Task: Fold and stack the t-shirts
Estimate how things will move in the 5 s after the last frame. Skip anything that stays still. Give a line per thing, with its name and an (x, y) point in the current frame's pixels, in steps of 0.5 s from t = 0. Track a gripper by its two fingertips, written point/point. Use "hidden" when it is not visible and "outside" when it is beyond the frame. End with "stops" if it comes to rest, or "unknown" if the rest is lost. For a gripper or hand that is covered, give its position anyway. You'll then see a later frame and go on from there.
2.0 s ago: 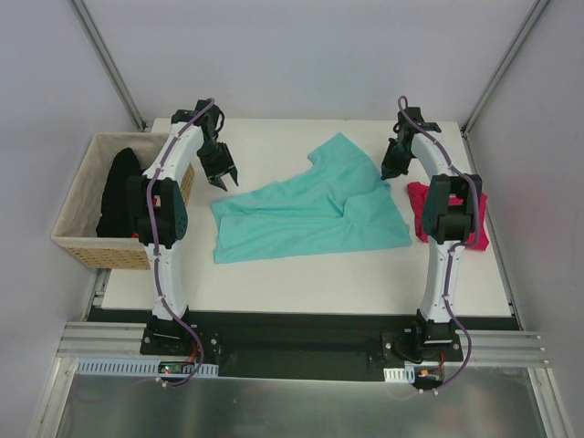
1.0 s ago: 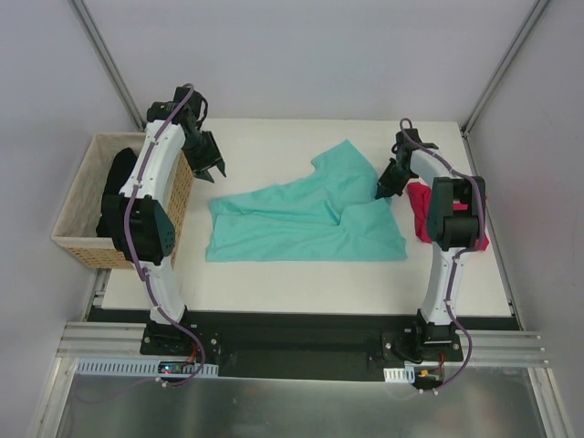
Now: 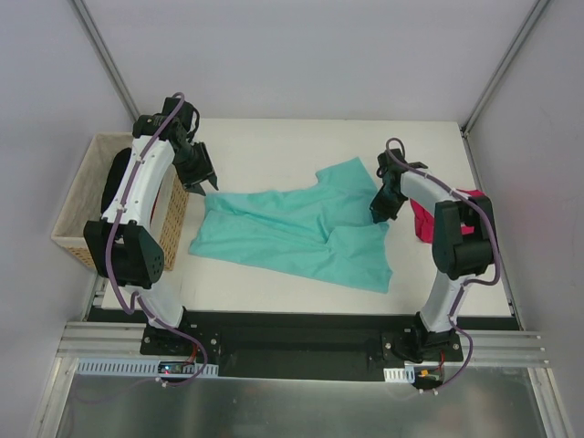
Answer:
robot's right gripper: (376, 221)/(376, 221) (373, 179)/(387, 184) (360, 179)/(376, 181) (362, 160)/(376, 162) (353, 163)/(366, 165) (358, 160)/(368, 163) (355, 158)/(364, 162) (355, 158)/(363, 163) (354, 159)/(360, 163) (357, 165)/(357, 165) (362, 170)/(362, 170)

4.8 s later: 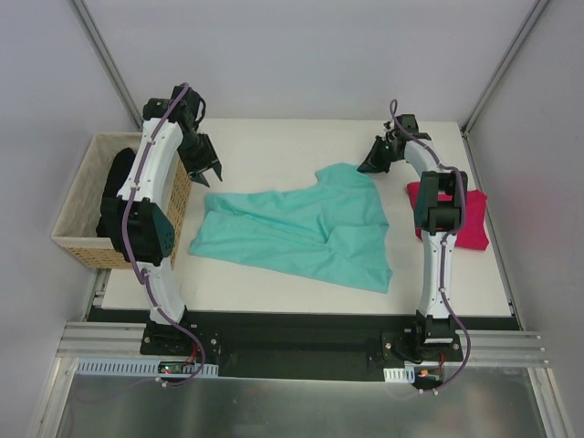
robot's left gripper: (210, 184)/(220, 179) (213, 182)/(223, 177) (221, 184)/(231, 179) (217, 178)/(227, 172) (221, 186)/(229, 180) (220, 195)/(228, 189) (222, 194)/(228, 189) (227, 189)/(228, 188) (224, 181)/(224, 180) (222, 182)/(222, 182) (211, 183)/(215, 180)
robot's right gripper: (359, 170)/(359, 170) (366, 158)/(366, 158) (369, 146)/(369, 146) (368, 149)/(368, 149) (366, 150)/(366, 150) (366, 151)/(366, 151) (366, 149)/(366, 149) (366, 147)/(366, 147) stops

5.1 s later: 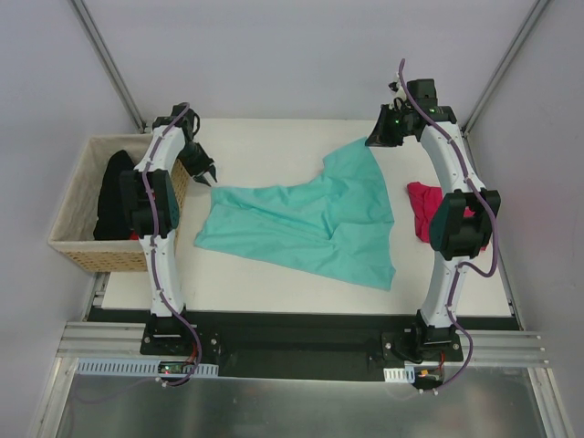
robot's left gripper: (208, 184)/(213, 181) (205, 188)/(209, 186) (209, 195)/(212, 193) (211, 193)/(215, 191) (213, 185)/(217, 182) (218, 191)/(222, 188) (219, 189)/(223, 186) (225, 186)/(225, 186) (223, 185)/(224, 184) (218, 175)/(218, 174) (215, 178)/(216, 178)

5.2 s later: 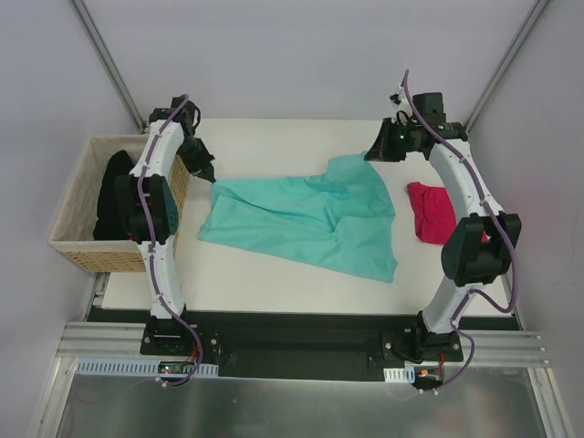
teal t-shirt: (315, 222) (307, 229) (301, 234) (300, 237) (297, 240) (291, 242) (288, 244) (287, 244) stops
robot's left gripper: (214, 181)/(214, 180) (208, 189)/(209, 188) (204, 201)/(205, 200) (206, 199)/(207, 198) (205, 201)/(206, 201) (203, 199)/(204, 199) (201, 200)/(202, 199) (200, 200)/(201, 199) (198, 196)/(199, 196) (198, 191)/(198, 190) (198, 212)/(199, 211)
robot's right gripper: (365, 158)/(365, 158) (359, 188)/(359, 188) (358, 200)/(358, 200) (365, 206)/(365, 206) (360, 222)/(360, 222) (352, 239)/(352, 239) (352, 258)/(352, 258) (350, 270)/(350, 270) (345, 275)/(358, 278) (343, 230)/(356, 232) (346, 204)/(358, 204)

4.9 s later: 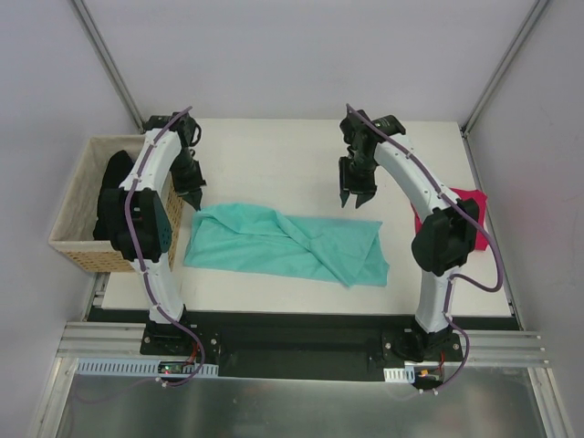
teal t-shirt: (284, 246) (286, 248) (288, 253) (288, 255) (288, 255) (288, 255) (288, 255) (288, 255) (292, 250) (296, 244) (300, 239)
robot's left gripper: (198, 209)/(199, 209) (198, 221)/(199, 221) (197, 248)/(198, 248) (191, 258)/(194, 257) (193, 260)/(200, 259) (200, 247)/(205, 246) (212, 213)/(216, 211) (215, 187)/(219, 185) (217, 174)/(221, 172) stops
robot's right gripper: (344, 206)/(356, 206) (356, 194)/(368, 195) (353, 190)/(365, 191) (352, 191)/(364, 192) (354, 190)/(366, 192) (351, 192)/(362, 194) (355, 212)/(365, 214) (352, 225)/(353, 225) (352, 239)/(352, 239) (364, 222)/(364, 222) (360, 201)/(360, 201)

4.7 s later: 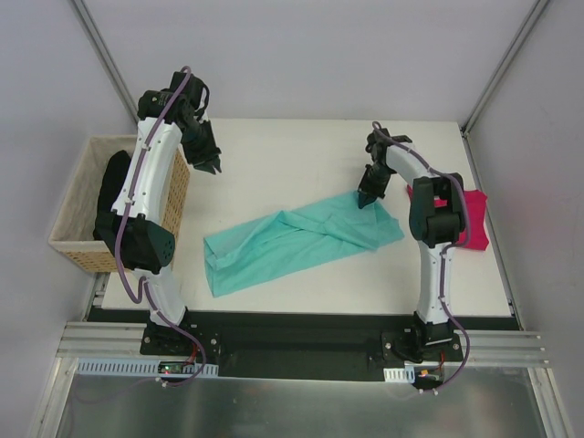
teal t-shirt: (298, 241) (301, 236) (302, 235) (302, 235) (302, 235) (305, 232) (307, 229) stops
robot's left gripper: (216, 171)/(220, 170) (215, 177)/(219, 176) (215, 216)/(218, 215) (220, 237)/(223, 236) (228, 239)/(229, 238) (231, 238)/(232, 238) (226, 211)/(226, 211) (218, 200)/(219, 200) (219, 185)/(220, 185) stops
robot's right gripper: (361, 207)/(361, 207) (362, 198)/(363, 198) (363, 167)/(369, 170) (369, 149)/(374, 152) (370, 144)/(376, 147) (372, 137)/(377, 141) (373, 135)/(379, 139) (373, 135)/(379, 139) (335, 172)/(345, 175) (323, 208)/(332, 209) (317, 206)/(326, 207)

